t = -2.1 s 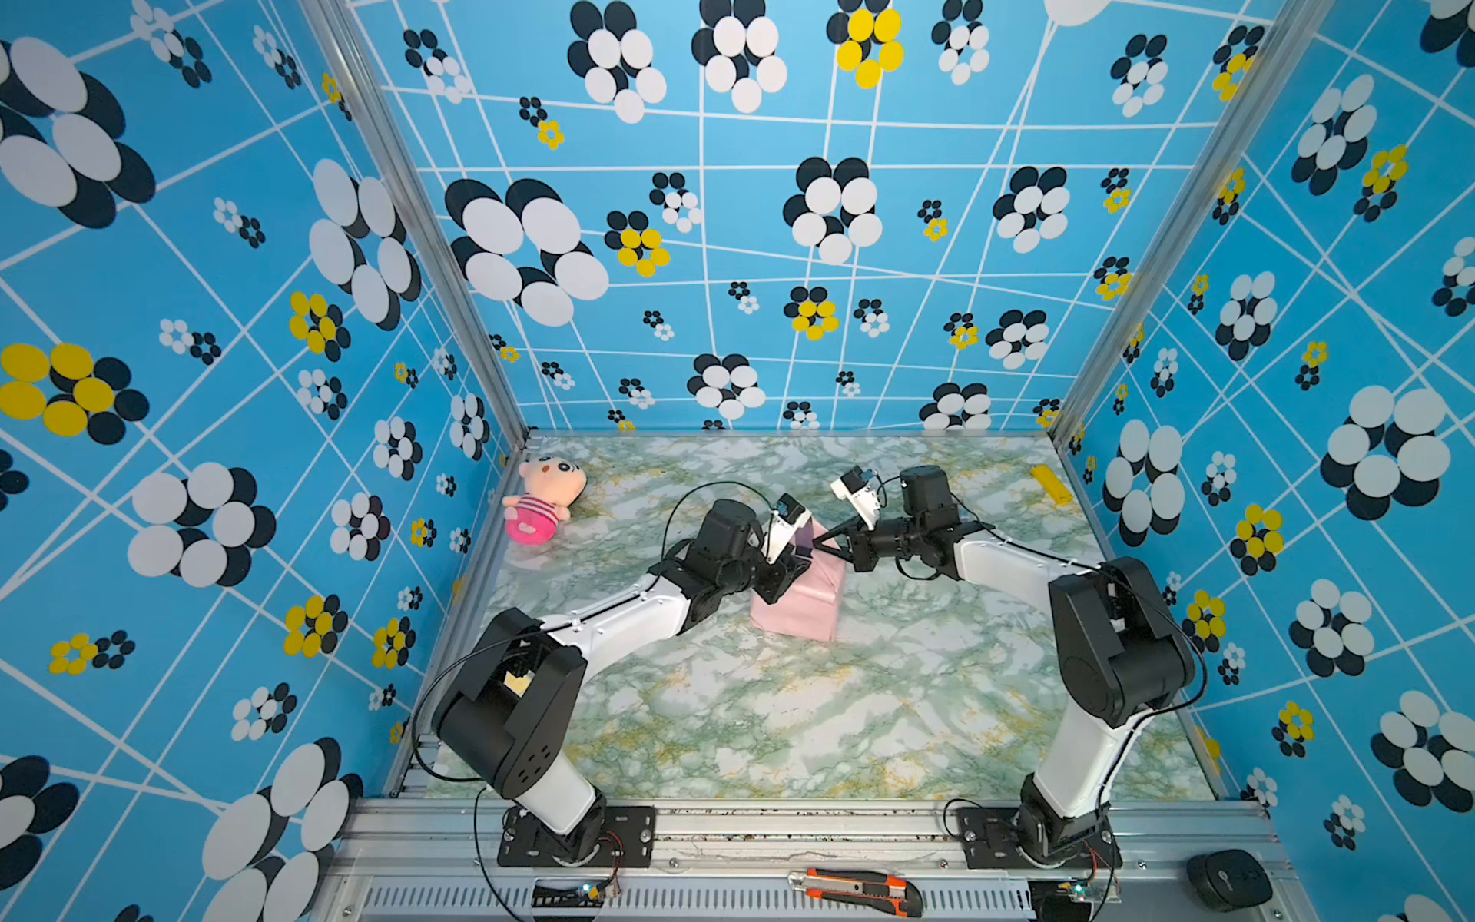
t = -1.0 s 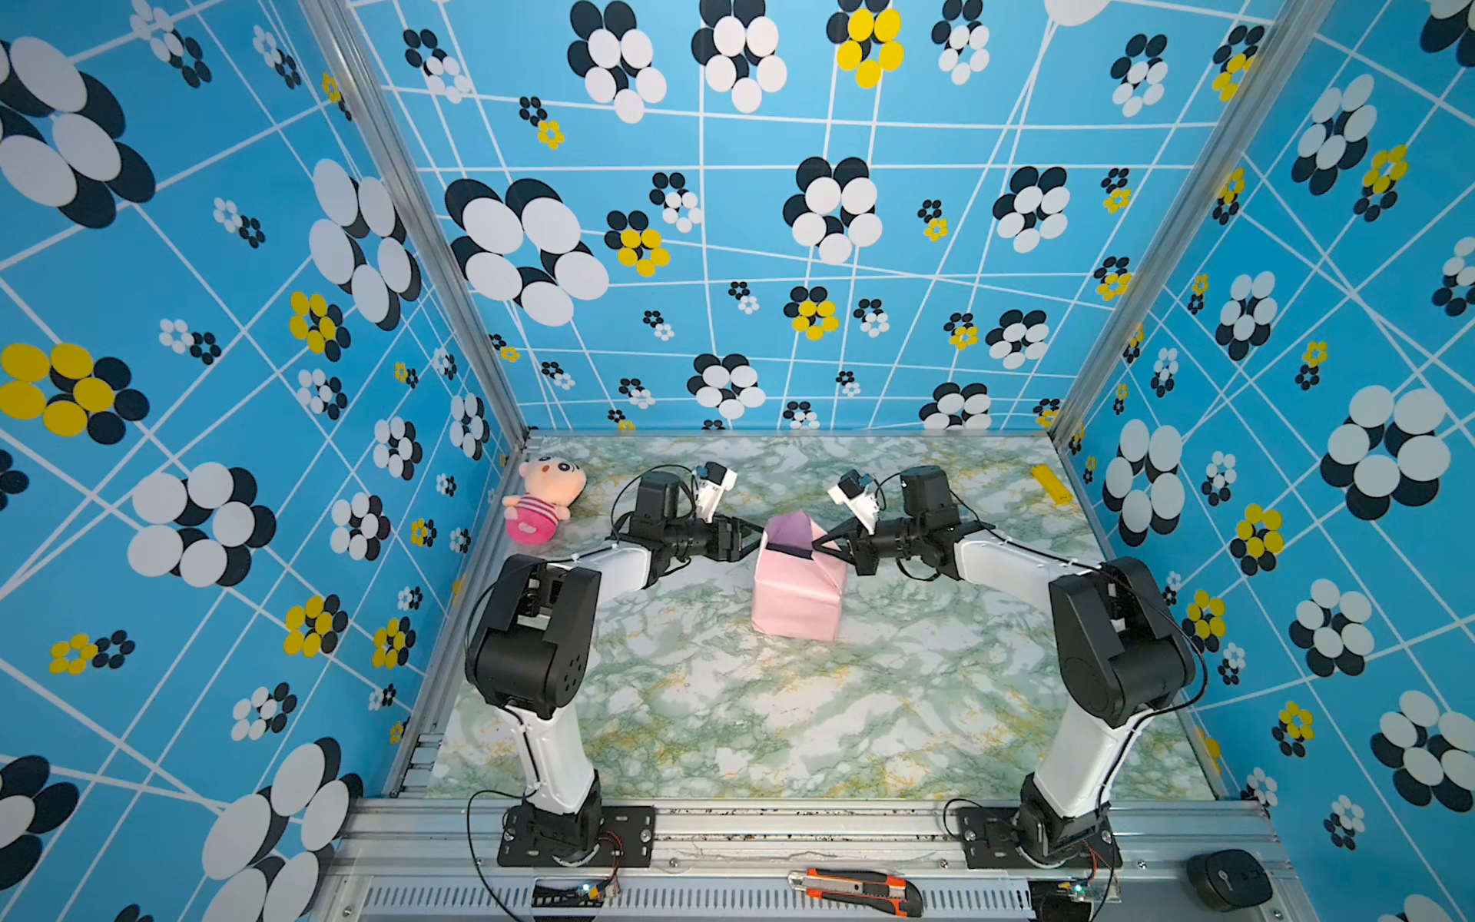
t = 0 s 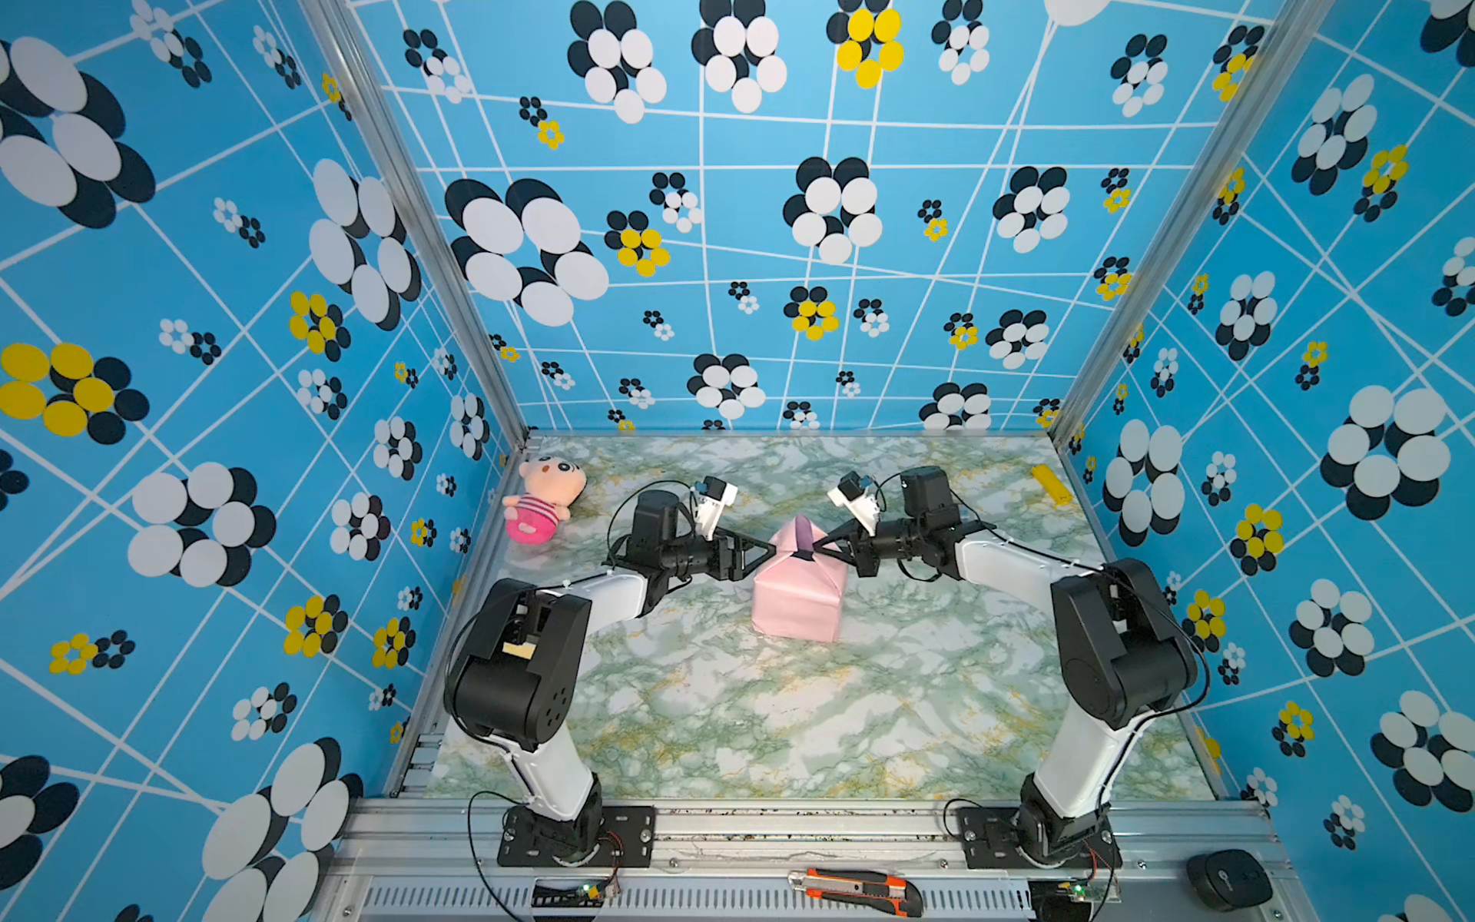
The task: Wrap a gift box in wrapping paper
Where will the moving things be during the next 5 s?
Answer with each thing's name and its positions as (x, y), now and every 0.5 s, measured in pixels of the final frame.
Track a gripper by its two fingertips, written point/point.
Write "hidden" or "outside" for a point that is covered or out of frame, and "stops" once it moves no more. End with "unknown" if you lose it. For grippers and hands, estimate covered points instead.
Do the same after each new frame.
gift box in pink wrapping paper: (800, 585) (800, 588) (802, 590) (809, 599) (807, 601) (808, 605) (809, 612) (811, 622) stops
robot's left gripper: (754, 542)/(774, 549) (772, 537)/(789, 546) (791, 538)/(798, 547) (798, 555)/(800, 558) (794, 552)/(797, 557) (799, 560)/(799, 561) (794, 559)/(798, 566) (785, 562)/(797, 582) (788, 552)/(800, 580) (788, 578)/(795, 595) (784, 592)/(797, 624)
robot's right gripper: (814, 547)/(815, 546) (815, 548)/(815, 548) (815, 551)/(815, 551) (816, 552)/(816, 551) (816, 554)/(816, 553) (816, 557)/(818, 552) (814, 564)/(815, 563) (817, 578)/(817, 577) (820, 592)/(820, 591) stops

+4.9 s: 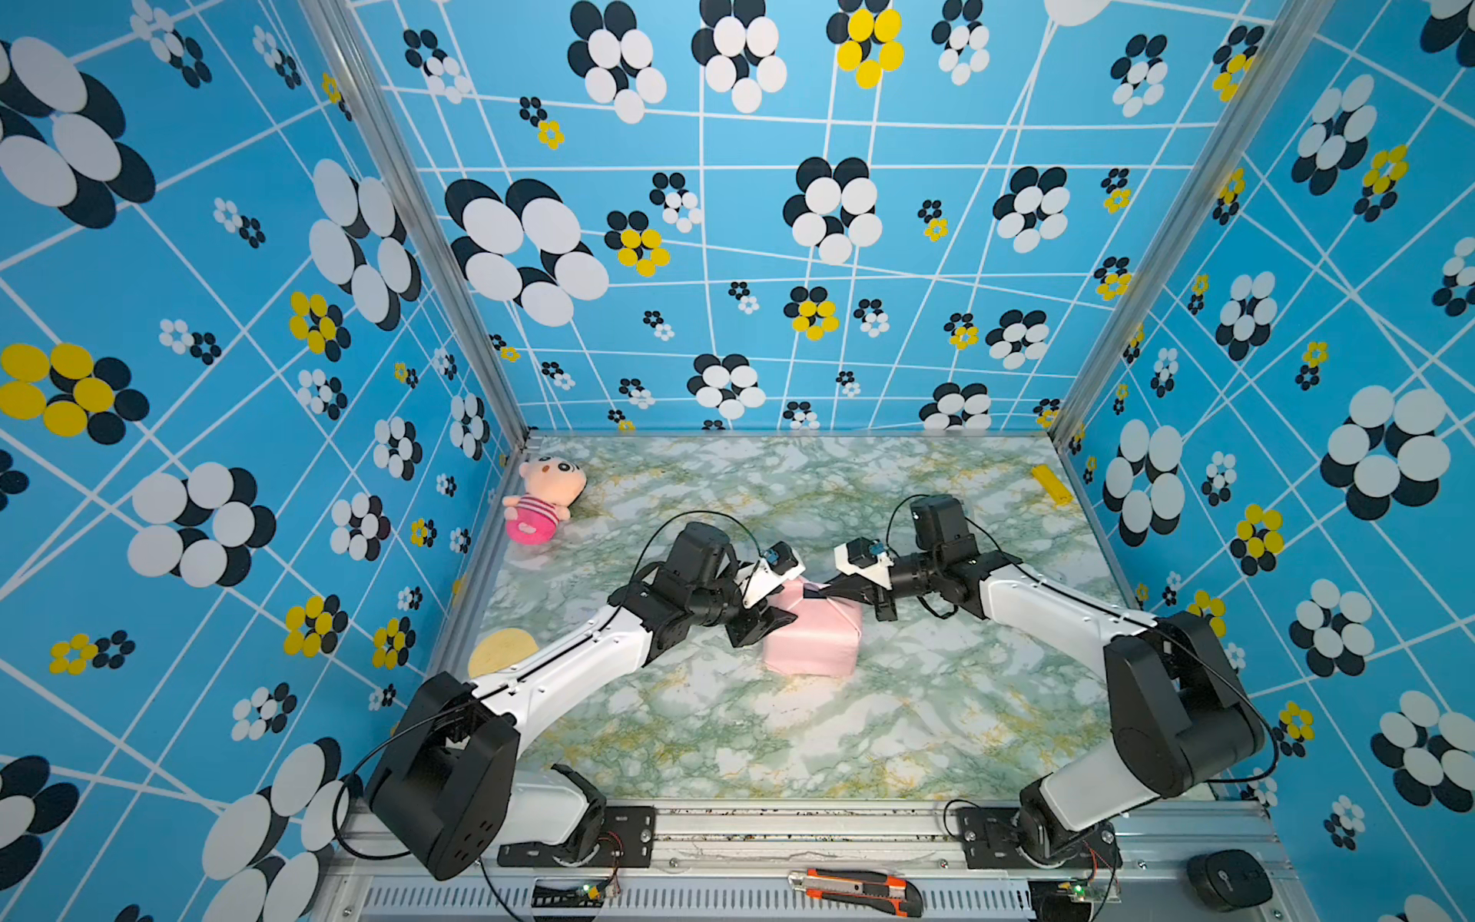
robot's left gripper: (782, 590)/(795, 617) (793, 611)/(800, 645) (791, 605)/(798, 627) (783, 589)/(799, 626) (785, 567)/(793, 631) (808, 585)/(802, 649) (806, 597)/(800, 645) (805, 605)/(801, 636) (809, 606)/(806, 635) (810, 604)/(808, 632) (795, 576)/(801, 639)
robot's right gripper: (820, 591)/(820, 591) (820, 592)/(820, 591) (824, 593)/(824, 593) (826, 601)/(826, 600) (824, 610)/(823, 609) (823, 610)/(823, 609) (824, 610)/(823, 609) (834, 618)/(833, 590) (835, 604)/(873, 625) (831, 593)/(862, 627) (837, 606)/(858, 623)

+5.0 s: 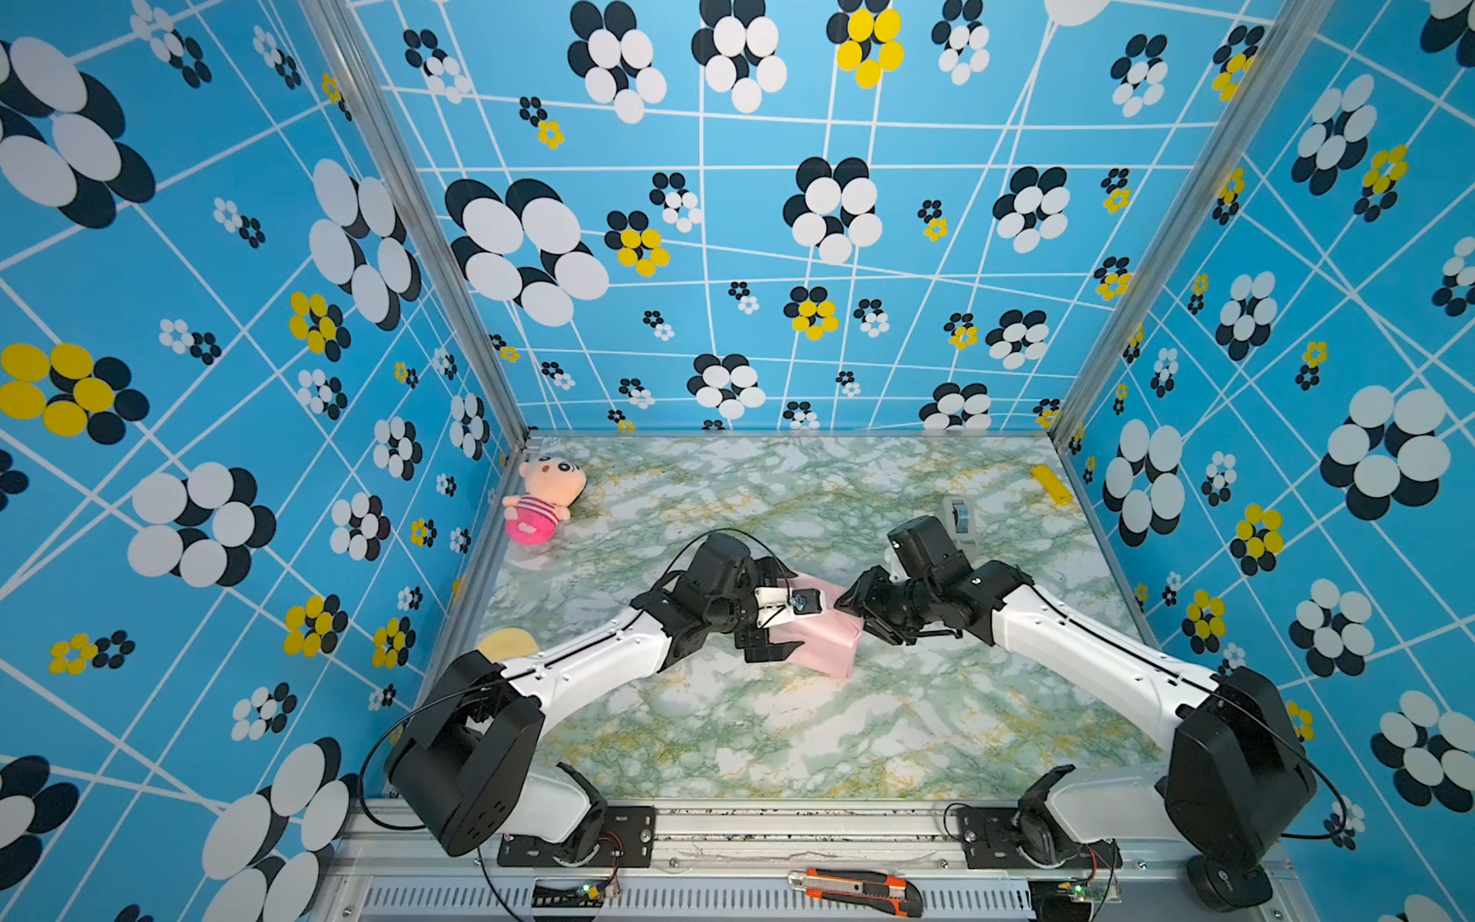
robot's left gripper: (795, 576)/(801, 639) (813, 576)/(814, 633) (812, 582)/(815, 627) (778, 540)/(798, 583) (779, 545)/(803, 566) (786, 573)/(804, 586) stops
robot's right gripper: (837, 606)/(858, 623) (833, 601)/(855, 614) (828, 599)/(855, 615) (831, 595)/(850, 607) (830, 596)/(849, 605) (828, 594)/(846, 602) (832, 588)/(858, 598) (966, 555)/(987, 573) (965, 507)/(982, 516) (954, 521)/(970, 529) (957, 524)/(966, 529)

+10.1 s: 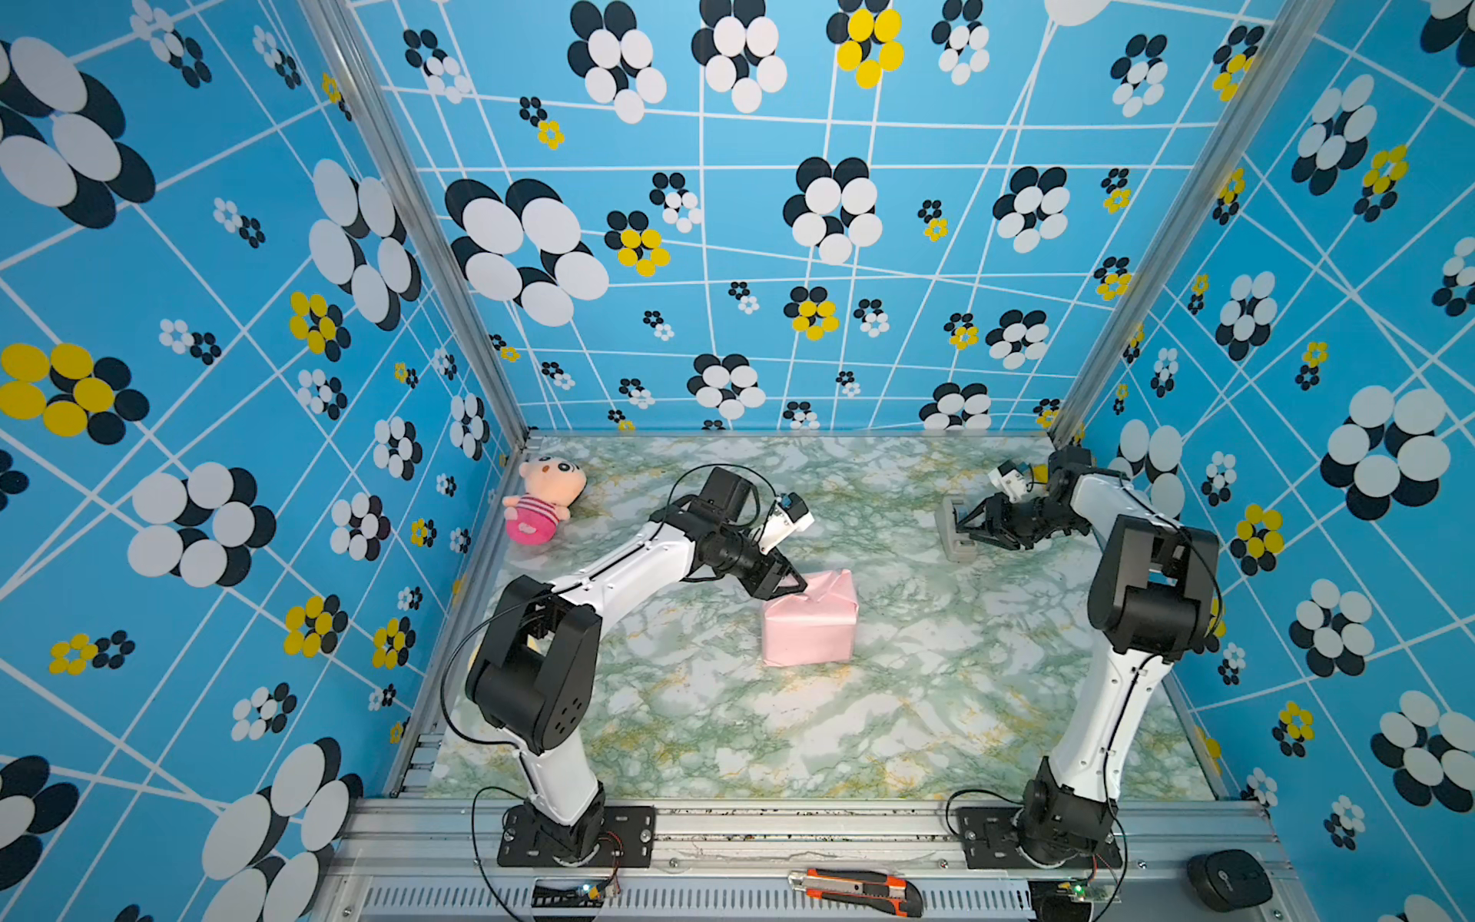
robot's right gripper: (958, 527)/(970, 535) (955, 528)/(960, 533) (963, 527)/(963, 528) (964, 555)/(964, 556) (967, 558)/(967, 559) (968, 566)/(969, 566) (961, 559)/(961, 559) (845, 556)/(845, 556) (819, 578)/(820, 579) (813, 594)/(813, 594) (808, 601)/(808, 601)

